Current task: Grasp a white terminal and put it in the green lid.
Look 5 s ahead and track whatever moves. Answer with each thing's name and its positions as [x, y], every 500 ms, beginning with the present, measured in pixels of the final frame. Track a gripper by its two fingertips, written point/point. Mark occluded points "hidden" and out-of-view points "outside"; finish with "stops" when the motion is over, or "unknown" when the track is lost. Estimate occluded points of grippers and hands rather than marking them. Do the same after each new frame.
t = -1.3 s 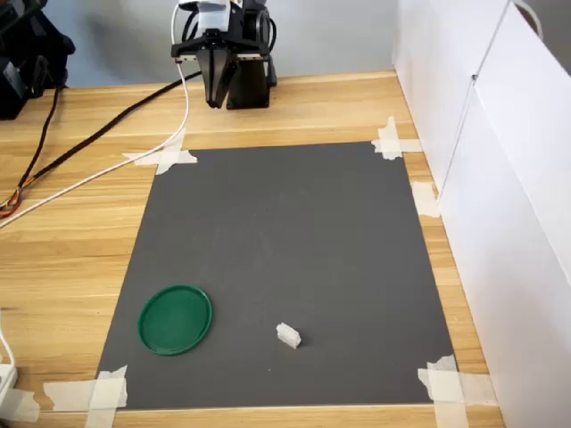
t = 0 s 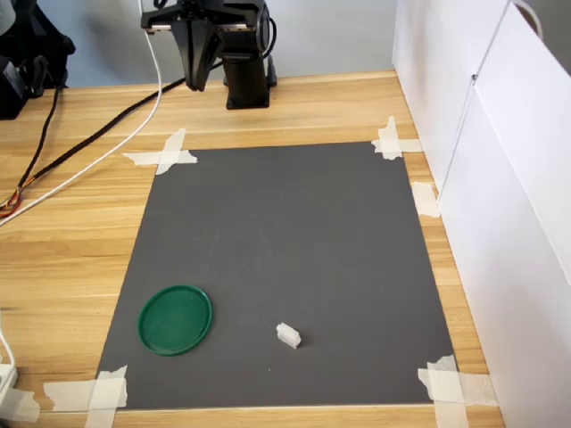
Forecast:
white terminal block: [288, 335] [288, 335] [288, 335] [288, 335] [288, 335] [288, 335] [288, 335] [288, 335] [288, 335] [288, 335] [266, 314]
gripper: [200, 92]/[200, 92] [150, 128]/[150, 128] [125, 205]/[125, 205] [230, 263]/[230, 263] [253, 267]/[253, 267] [276, 263]/[242, 295] [309, 259]/[262, 311] [306, 292]/[267, 343] [308, 306]/[275, 357] [307, 313]/[275, 364] [299, 323]/[285, 342]

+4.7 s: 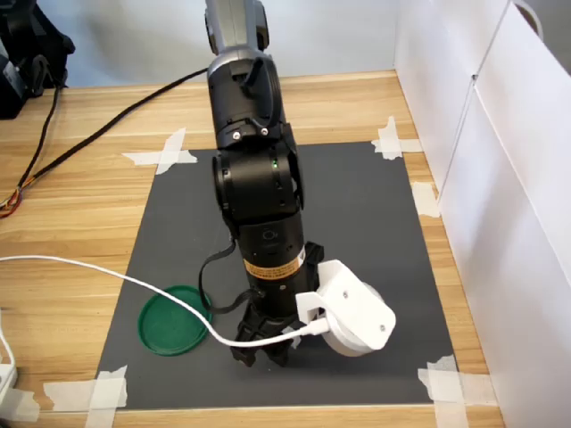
white terminal block: [288, 335] [252, 300] [216, 265] [186, 237] hidden hidden [165, 311] stops
gripper: [307, 315]/[278, 361] [291, 331]/[285, 338] [288, 280]/[282, 289] [175, 245]/[164, 253] [177, 288]/[169, 295] [179, 301]/[166, 312] [187, 285]/[143, 318] [144, 180]/[114, 186] outside [177, 28]/[177, 28] [212, 87]/[212, 87]

